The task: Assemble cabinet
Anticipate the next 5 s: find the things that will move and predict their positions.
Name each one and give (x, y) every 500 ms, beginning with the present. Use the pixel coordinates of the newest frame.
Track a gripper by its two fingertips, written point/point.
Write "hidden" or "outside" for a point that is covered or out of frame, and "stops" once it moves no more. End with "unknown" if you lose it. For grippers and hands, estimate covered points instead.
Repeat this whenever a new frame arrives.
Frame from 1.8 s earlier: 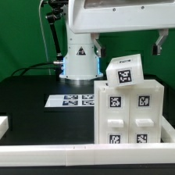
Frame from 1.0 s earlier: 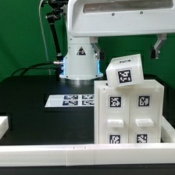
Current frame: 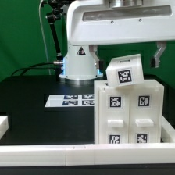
white cabinet top block: (125, 70) (125, 70) (125, 70) (128, 70) (132, 70) (136, 70) (140, 70) stops
white cabinet body with doors: (129, 116) (128, 116) (129, 116) (132, 116) (134, 116) (137, 116) (140, 116) stops
gripper: (104, 69)/(149, 67) (109, 70)/(141, 69) (110, 70)/(141, 69) (114, 69)/(144, 70) (120, 68)/(144, 71) (125, 67)/(141, 73) (135, 66)/(138, 74) (139, 65)/(138, 76) (139, 54)/(143, 62) (135, 55)/(149, 63) (130, 55)/(164, 56)

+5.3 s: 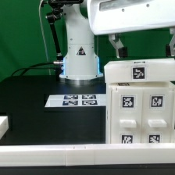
gripper: (126, 57)/(167, 55) (120, 63)/(165, 56) (118, 65)/(157, 57) (123, 68)/(147, 59) (133, 67)/(141, 59) (138, 74)/(146, 65) (137, 73)/(144, 66) (133, 73)/(147, 67) (126, 72)/(152, 68) (124, 71)/(155, 69) (125, 71)/(156, 70)

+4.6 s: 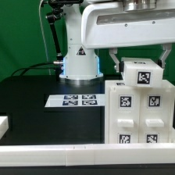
gripper: (124, 71)/(155, 69) (126, 71)/(156, 70) (128, 70)/(155, 71) (134, 69)/(152, 72) (141, 68)/(145, 72) (144, 67)/(147, 73) (149, 51)/(154, 53) (146, 53)/(162, 53) (138, 54)/outside (134, 57)/outside (133, 58)/outside

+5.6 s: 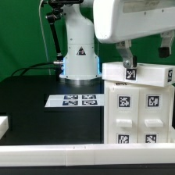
white cabinet top block: (139, 74) (139, 74) (139, 74) (140, 74) (139, 75) (137, 76) (138, 75) (141, 75) (143, 74) (144, 74) (144, 75)
white cabinet body with doors: (138, 116) (138, 116) (138, 116) (137, 116) (137, 116) (137, 117) (139, 117) (142, 117) stops
gripper: (133, 66)/(162, 57) (131, 73)/(156, 64) (131, 74)/(149, 68) (129, 74)/(151, 68) (122, 74)/(151, 69) (121, 74)/(153, 70) (122, 73)/(152, 71) (130, 73)/(156, 70) (133, 72)/(153, 70) (140, 72)/(148, 71) (147, 71)/(140, 73)

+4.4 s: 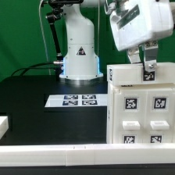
gripper: (138, 72)/(149, 71) (146, 71)/(142, 73) (150, 70)/(138, 74) (153, 69)/(140, 74) (156, 59)/(145, 60) (147, 59)/(154, 56) (138, 63)/(162, 54) (130, 62)/(171, 50) (120, 61)/(166, 48) (119, 60)/(162, 51) (126, 68)/(153, 63)

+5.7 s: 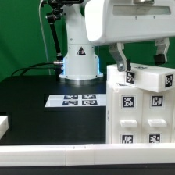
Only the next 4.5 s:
white cabinet top block: (142, 77) (143, 77) (143, 77) (143, 77) (142, 76) (139, 76) (136, 76) (139, 76) (142, 77) (143, 77)
gripper: (128, 70)/(158, 64) (128, 72)/(160, 66) (132, 74)/(155, 70) (130, 74)/(155, 70) (126, 74)/(156, 69) (123, 73)/(155, 69) (123, 74)/(153, 70) (127, 74)/(152, 71) (131, 73)/(148, 72) (135, 73)/(144, 73)

